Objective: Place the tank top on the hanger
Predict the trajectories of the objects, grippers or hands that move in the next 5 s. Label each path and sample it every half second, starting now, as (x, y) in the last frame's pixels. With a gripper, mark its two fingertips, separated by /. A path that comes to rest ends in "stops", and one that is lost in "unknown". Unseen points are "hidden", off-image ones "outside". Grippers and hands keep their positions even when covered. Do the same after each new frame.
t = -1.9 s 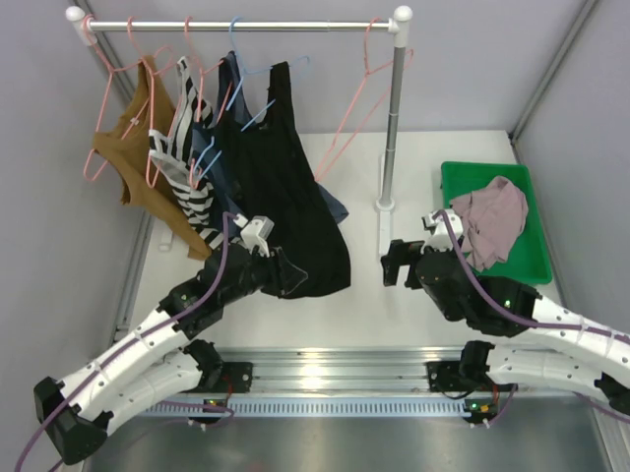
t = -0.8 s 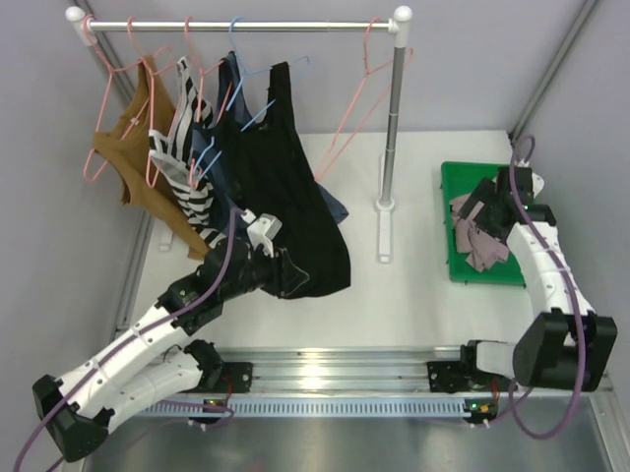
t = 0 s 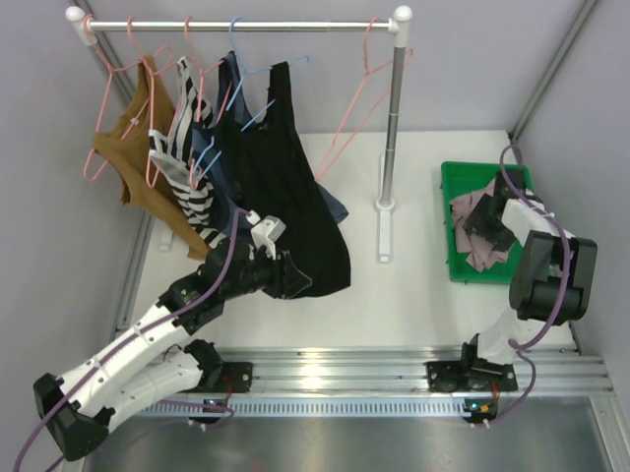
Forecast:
mauve tank top: (489, 220) (488, 212) (471, 193) (418, 236) (378, 280) (369, 290) (369, 290) (369, 290) (371, 289) (359, 293) (347, 298)
robot's left gripper: (302, 276)/(310, 280) (301, 276)/(310, 280) (302, 267)/(311, 271) (293, 257)/(303, 261) (273, 246)/(286, 247) (288, 261)/(300, 262) (295, 266)/(305, 268) (295, 266)/(306, 268) (296, 267)/(307, 269) (294, 261)/(305, 263) (280, 271)/(292, 270)
robot's right gripper: (470, 235)/(493, 249) (489, 216)/(490, 216) (513, 115)/(514, 115) (416, 172)/(417, 172) (318, 284)/(336, 280) (440, 223)/(458, 233) (472, 235)/(486, 250) (462, 239)/(472, 251) (468, 236)/(468, 236) (410, 217)/(411, 217) (326, 294)/(327, 294)

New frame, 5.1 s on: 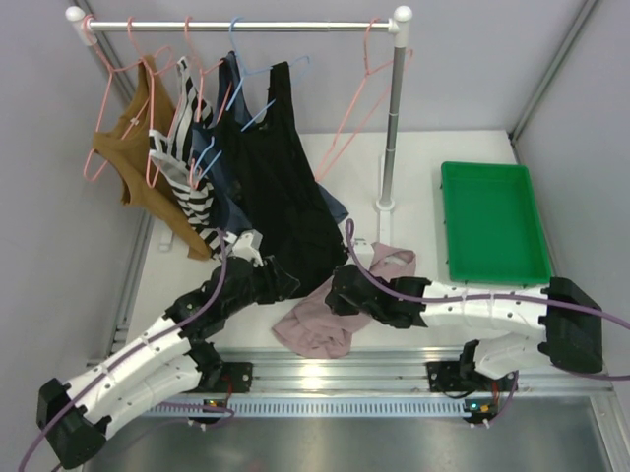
mauve tank top: (345, 299) (345, 299) (347, 299) (348, 299) (348, 298) (353, 276) (368, 221) (318, 244) (311, 273) (310, 280) (310, 281)
robot's left gripper: (286, 283)/(297, 282) (311, 300)/(322, 299) (316, 306)/(326, 305) (320, 301)/(327, 301) (323, 293)/(323, 293) (311, 251)/(311, 251) (297, 193)/(297, 193) (289, 168)/(289, 168) (301, 216)/(301, 216) (299, 233)/(299, 233) (302, 236)/(302, 236)
robot's right gripper: (326, 299)/(327, 299) (335, 295)/(353, 294) (401, 250)/(419, 255) (401, 249)/(416, 252) (406, 252)/(407, 252) (424, 192)/(424, 192) (460, 133)/(461, 133) (467, 104)/(467, 105) (388, 218)/(394, 220) (339, 253)/(358, 266) (337, 264)/(352, 281)

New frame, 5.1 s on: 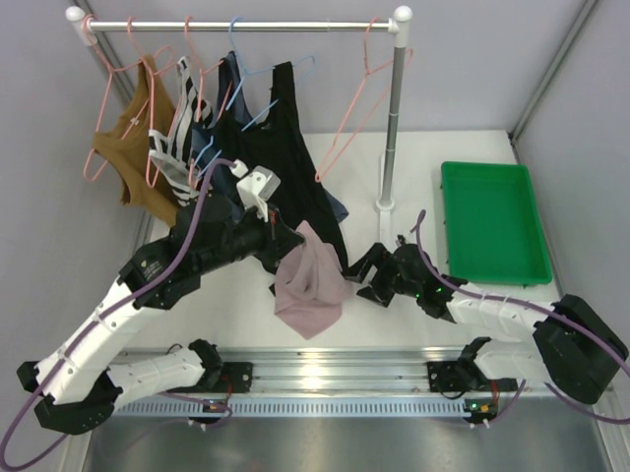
mauve tank top: (310, 281) (310, 281) (325, 254) (353, 224) (355, 243) (352, 277) (350, 281) stops
robot's left gripper: (302, 237)/(302, 237) (304, 239)/(304, 239) (295, 214)/(295, 214) (280, 165)/(280, 165) (307, 265)/(307, 265) (308, 301)/(316, 303) (293, 263)/(304, 266) (294, 127)/(314, 133) (332, 110)/(348, 118) (342, 116)/(356, 123) (351, 118)/(352, 118)
robot's right gripper: (340, 274)/(357, 291) (338, 280)/(339, 281) (367, 178)/(368, 179) (408, 106)/(409, 107) (389, 243)/(390, 243) (375, 289)/(393, 292) (373, 274)/(399, 278) (375, 264)/(402, 267) (379, 261)/(406, 264) (382, 262)/(409, 264) (386, 262)/(410, 265)

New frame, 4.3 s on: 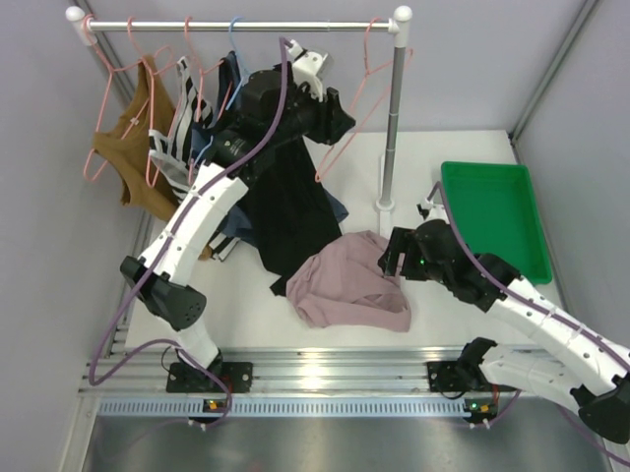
pink wire hanger: (365, 101) (365, 95) (364, 89) (358, 93) (338, 140) (318, 187) (311, 239) (321, 280) (331, 290) (338, 284) (347, 273)
robot's left gripper: (338, 114)/(353, 121) (348, 118)/(355, 122) (352, 111)/(353, 112) (344, 105)/(344, 105) (328, 113)/(329, 114) (293, 180)/(294, 181) (290, 266)/(291, 266) (301, 292)/(302, 293) (306, 296)/(306, 296) (318, 294)/(318, 295) (328, 290)/(329, 290)
robot's right gripper: (380, 261)/(408, 263) (385, 262)/(410, 264) (388, 262)/(412, 264) (388, 262)/(412, 264) (388, 262)/(412, 264) (396, 283)/(414, 284) (401, 302)/(411, 303) (407, 300)/(409, 300) (409, 299)/(409, 299) (402, 282)/(402, 282) (394, 263)/(394, 263)

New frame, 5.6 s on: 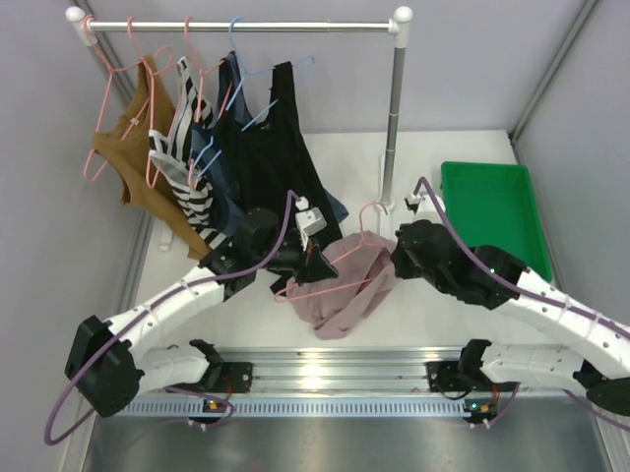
pink wire hanger: (355, 263) (365, 270) (371, 273) (373, 274) (374, 274) (377, 275) (384, 278) (387, 279) stops
robot's left gripper: (338, 273)/(338, 274) (350, 282)/(351, 283) (356, 283)/(357, 283) (358, 285)/(359, 285) (358, 283)/(359, 285) (337, 250)/(347, 257) (290, 268)/(304, 265) (300, 323)/(312, 319) (314, 324)/(325, 318) (329, 325)/(329, 325) (327, 334)/(327, 334)
robot's right gripper: (392, 256)/(393, 255) (396, 253)/(401, 252) (383, 251)/(403, 247) (367, 249)/(381, 245) (377, 246)/(379, 246) (382, 247)/(383, 246) (390, 253)/(391, 252) (393, 253)/(395, 252) (395, 253)/(396, 252) stops

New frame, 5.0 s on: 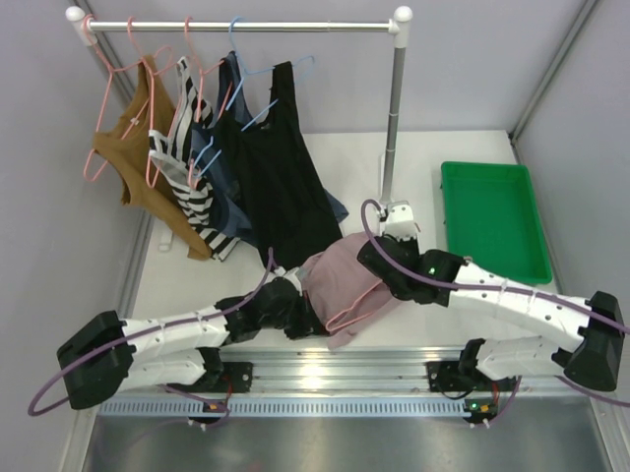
pink wire hanger: (391, 277) (391, 273) (387, 259) stops
robot's left gripper: (328, 333)/(328, 333) (324, 324)/(324, 324) (348, 296)/(348, 296) (351, 291)/(351, 291) (365, 262)/(365, 262) (362, 253)/(373, 252) (349, 279)/(359, 284) (355, 294)/(368, 302) (358, 294)/(371, 302) (363, 290)/(374, 297) (368, 291)/(370, 292)
robot's right gripper: (399, 252)/(400, 252) (399, 250)/(401, 250) (397, 232)/(399, 232) (399, 229)/(401, 229) (397, 228)/(399, 228) stops

